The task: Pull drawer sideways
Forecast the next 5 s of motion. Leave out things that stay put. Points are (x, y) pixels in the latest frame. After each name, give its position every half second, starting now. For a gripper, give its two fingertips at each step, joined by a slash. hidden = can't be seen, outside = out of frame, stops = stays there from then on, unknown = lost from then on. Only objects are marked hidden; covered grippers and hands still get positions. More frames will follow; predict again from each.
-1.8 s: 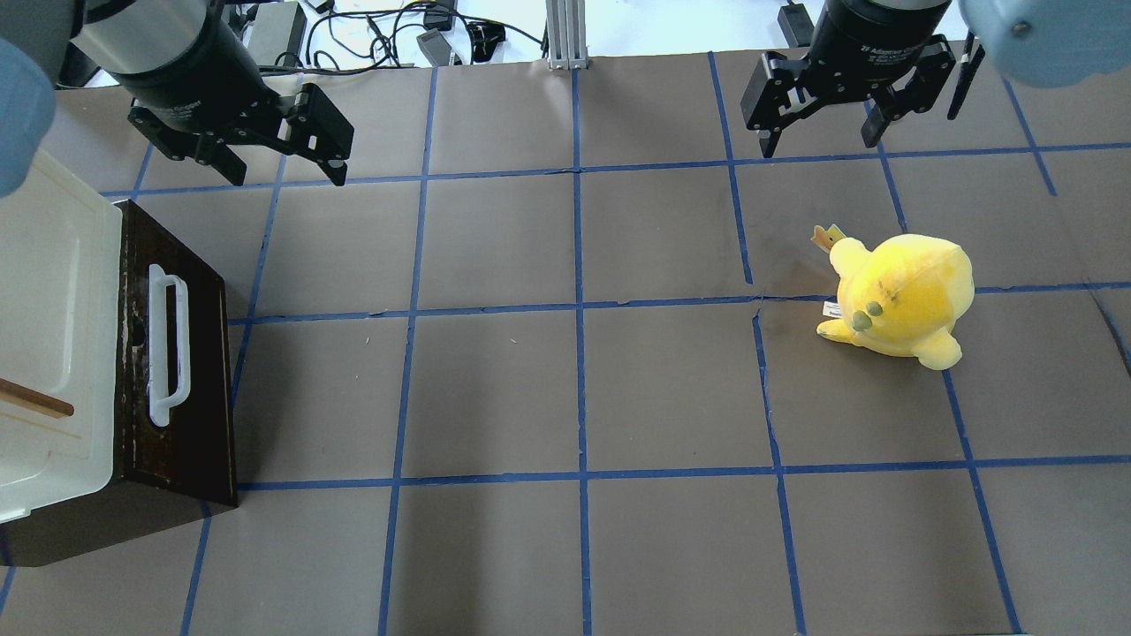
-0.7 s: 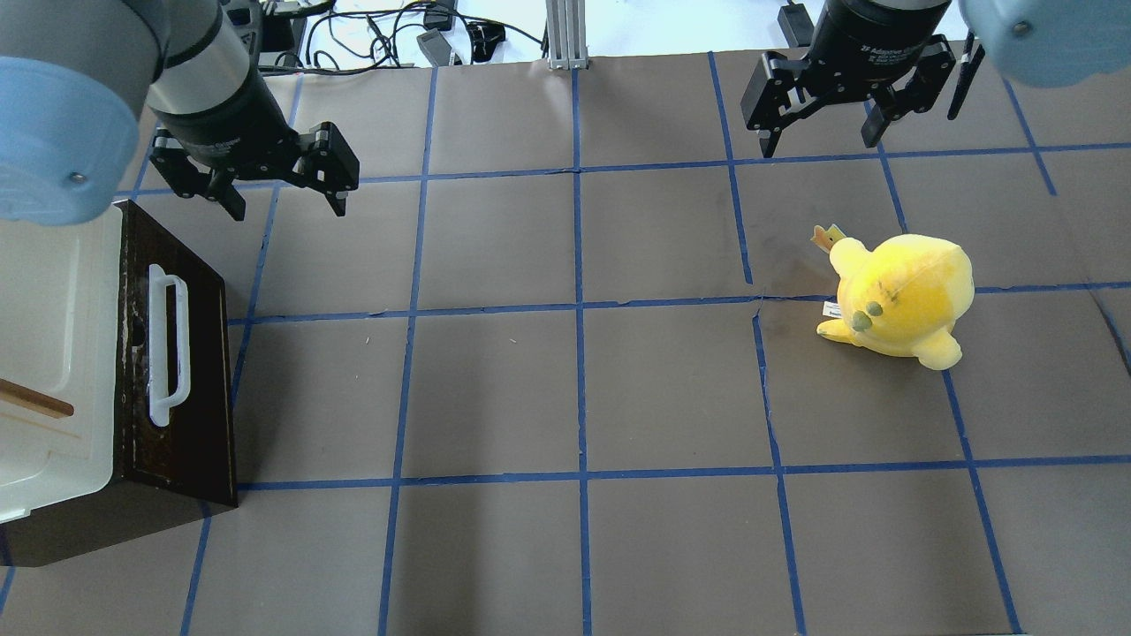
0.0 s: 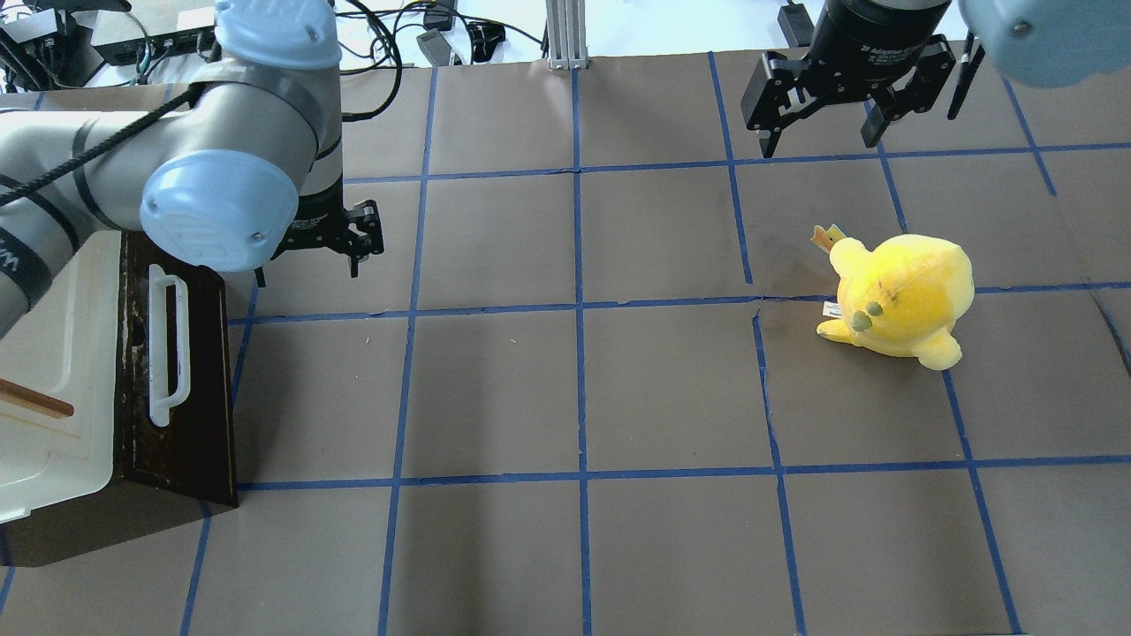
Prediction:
robot's left gripper: (269, 281)/(351, 272) (212, 308)/(292, 322) (182, 310)/(256, 335) (171, 312)/(242, 339) (152, 325)/(223, 353) (145, 321)/(215, 351) (149, 325)/(204, 348) (154, 328)/(201, 349) (159, 332)/(194, 346) stops

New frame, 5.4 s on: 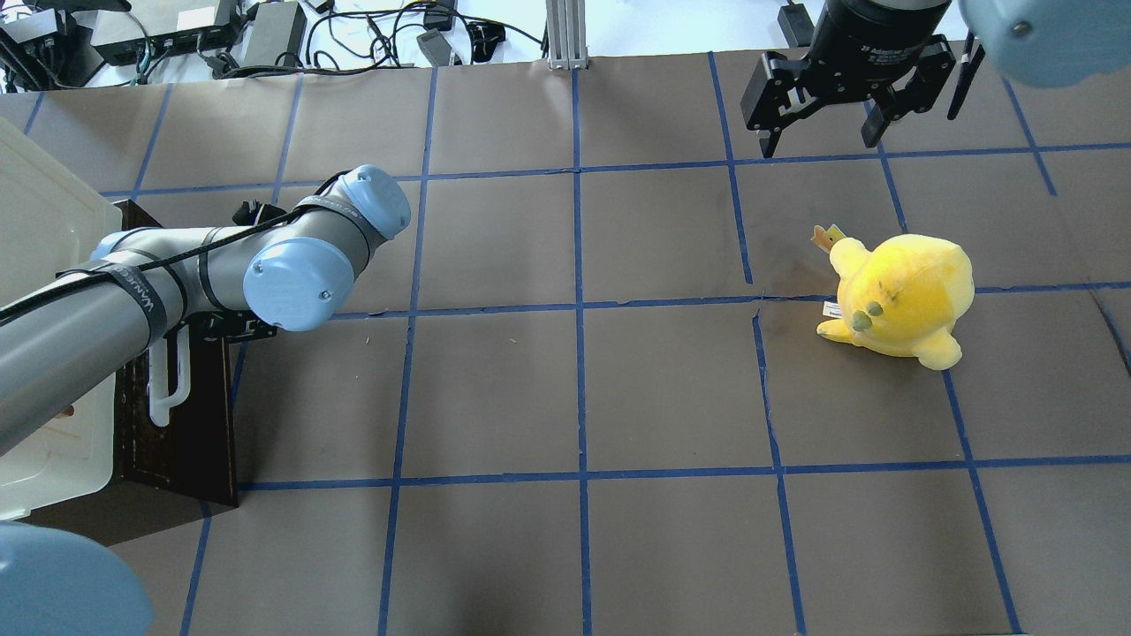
dark wooden drawer with white handle: (106, 359) (106, 359) (108, 358) (116, 355) (132, 351) (159, 350) (171, 346) (183, 343) (192, 341) (198, 341) (201, 341)
robot's left gripper: (165, 333)/(186, 341) (166, 333)/(184, 340) (168, 332)/(185, 340) (176, 327)/(192, 334) (193, 323)/(209, 330) (223, 320)/(238, 327) (244, 313)/(260, 320) (256, 305)/(271, 312) (262, 304)/(277, 311) (268, 303)/(284, 311) (263, 299)/(289, 311)

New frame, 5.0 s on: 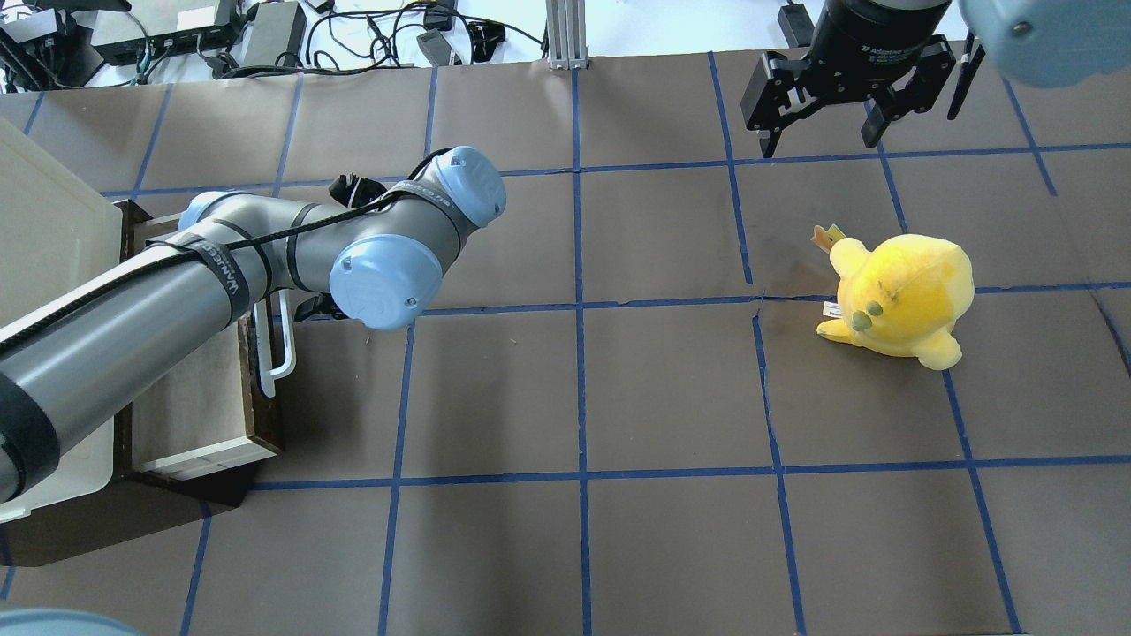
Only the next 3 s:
robot's left gripper: (263, 299)/(290, 311) (268, 267)/(337, 294) (313, 237)/(393, 254) (294, 206)/(384, 216) (249, 197)/(341, 199) (235, 206)/(328, 209) (225, 212)/(317, 218)

